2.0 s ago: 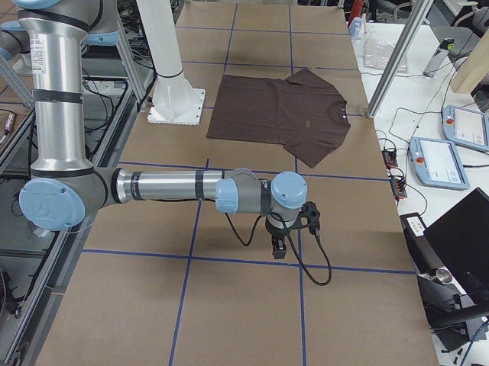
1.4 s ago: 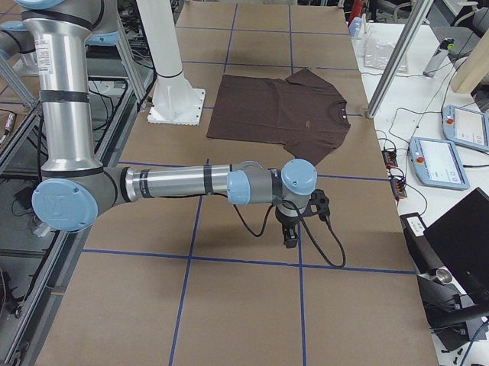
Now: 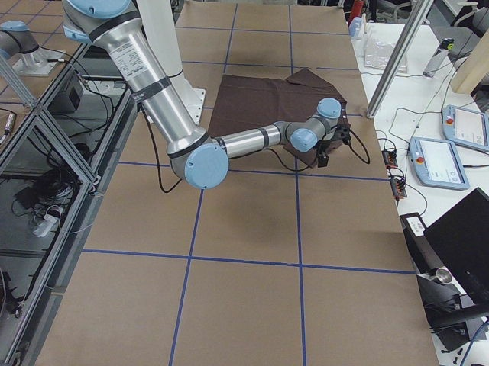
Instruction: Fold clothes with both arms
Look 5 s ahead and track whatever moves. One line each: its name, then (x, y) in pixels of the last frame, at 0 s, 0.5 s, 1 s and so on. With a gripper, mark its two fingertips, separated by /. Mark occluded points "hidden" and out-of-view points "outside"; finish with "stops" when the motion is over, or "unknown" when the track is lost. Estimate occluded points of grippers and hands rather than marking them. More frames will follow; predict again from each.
robot's right gripper: (314, 150)/(319, 166) (311, 153)/(316, 169) (307, 155)/(312, 171) (307, 157)/(311, 172) (308, 159)/(311, 170) (312, 160)/(313, 162) (317, 144)/(317, 144) (320, 122)/(320, 122) (319, 116)/(319, 116) (316, 114)/(318, 117) (307, 107)/(309, 120)

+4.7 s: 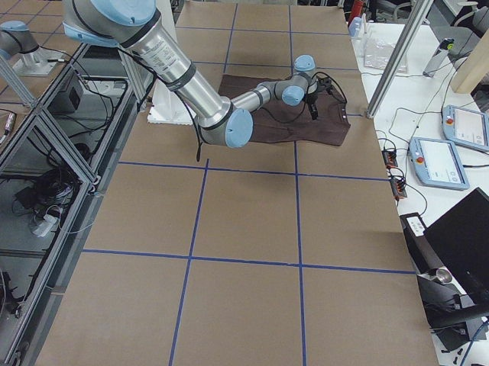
robot's left gripper: outside (311, 1)/(308, 8) (311, 31)/(312, 37) (309, 54)/(311, 61) (306, 64)/(309, 71) (306, 65)/(308, 72) (306, 65)/(308, 72) (304, 67)/(306, 74) (305, 68)/(306, 73) stops
robot's right gripper: (312, 111)/(315, 119) (304, 108)/(305, 122) (301, 116)/(301, 130) stops

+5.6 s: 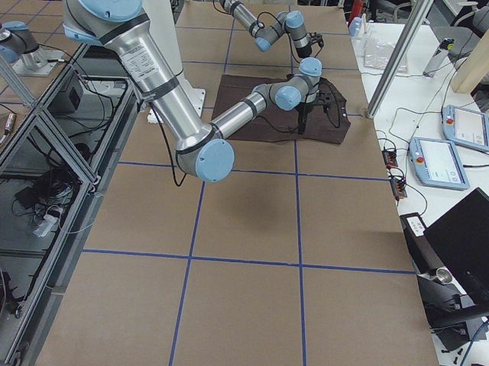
robot's left gripper: (311, 74)/(311, 74) (306, 90)/(307, 90) (302, 87)/(304, 94) (285, 68)/(285, 76) (273, 53)/(273, 60) stops
robot's right gripper: (301, 118)/(300, 133) (301, 119)/(300, 134) (300, 119)/(299, 134) (267, 122)/(265, 137) (226, 123)/(222, 137) (211, 124)/(205, 137) (215, 126)/(209, 139) (218, 128)/(212, 141) (215, 129)/(209, 141) (212, 134)/(210, 138) (212, 134)/(212, 134)

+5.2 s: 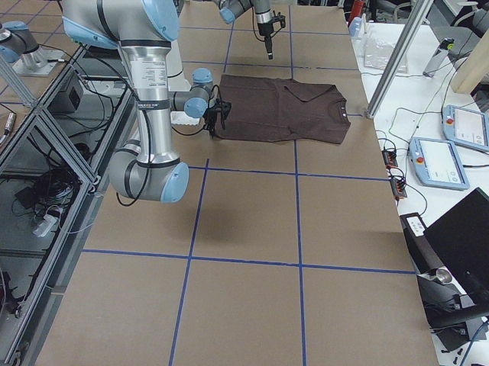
dark brown T-shirt: (278, 110) (278, 110) (279, 110) (279, 110) (279, 110) (280, 109) (276, 108) (269, 107) (268, 106) (274, 106) (280, 106)
robot's left gripper: (270, 53)/(270, 60) (242, 59)/(246, 65) (225, 67)/(230, 75) (224, 69)/(228, 77) (222, 71)/(227, 79) (224, 76)/(225, 78) (224, 75)/(224, 76) (216, 67)/(216, 67) (203, 60)/(203, 60) (217, 56)/(217, 56) (255, 55)/(255, 55)
robot's right gripper: (213, 132)/(213, 133) (215, 125)/(215, 126) (217, 124)/(217, 124) (218, 122)/(217, 123) (218, 123)/(218, 123) (220, 122)/(219, 123) (220, 122)/(220, 123) (213, 120)/(213, 121) (198, 117)/(198, 117) (226, 112)/(226, 112) (273, 112)/(273, 113)

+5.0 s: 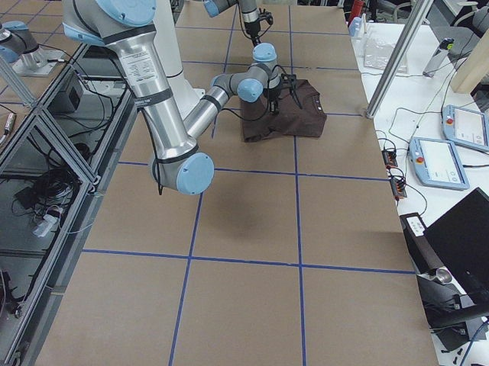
dark brown T-shirt: (280, 106) (285, 106) (288, 106) (290, 106) (290, 106) (290, 107) (290, 107) (290, 107) (287, 109) (277, 116) (268, 123)
robot's left gripper: (256, 55)/(257, 55) (285, 59)/(285, 59) (299, 63)/(299, 63) (303, 63)/(303, 64) (304, 64)/(304, 65) (304, 63)/(305, 66) (302, 58)/(307, 66) (302, 55)/(306, 62) (301, 52)/(305, 60) stops
robot's right gripper: (274, 112)/(274, 113) (303, 123)/(303, 123) (316, 125)/(316, 125) (322, 121)/(322, 122) (322, 122)/(322, 122) (321, 121)/(321, 125) (307, 120)/(306, 135) (275, 128)/(274, 143) (269, 132)/(268, 144) (267, 138)/(267, 139) (249, 144)/(249, 145)

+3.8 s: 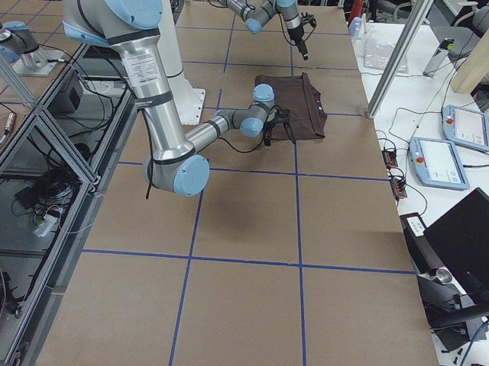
dark brown T-shirt: (290, 107) (281, 113) (272, 120) (263, 127) (248, 134) (243, 136) (243, 136) (243, 136) (243, 136) (244, 136) (249, 130)
robot's left gripper: (301, 53)/(305, 60) (301, 52)/(305, 59) (301, 52)/(305, 59) (299, 50)/(303, 58) (286, 58)/(290, 65) (247, 77)/(254, 83) (232, 88)/(239, 94) (234, 92)/(241, 98) (235, 95)/(240, 99) (237, 96)/(237, 96) (248, 91)/(248, 91)
robot's right gripper: (270, 130)/(269, 145) (268, 137)/(268, 141) (261, 141)/(261, 141) (221, 149)/(221, 149) (195, 145)/(194, 151) (224, 119)/(223, 137) (239, 113)/(238, 131) stops

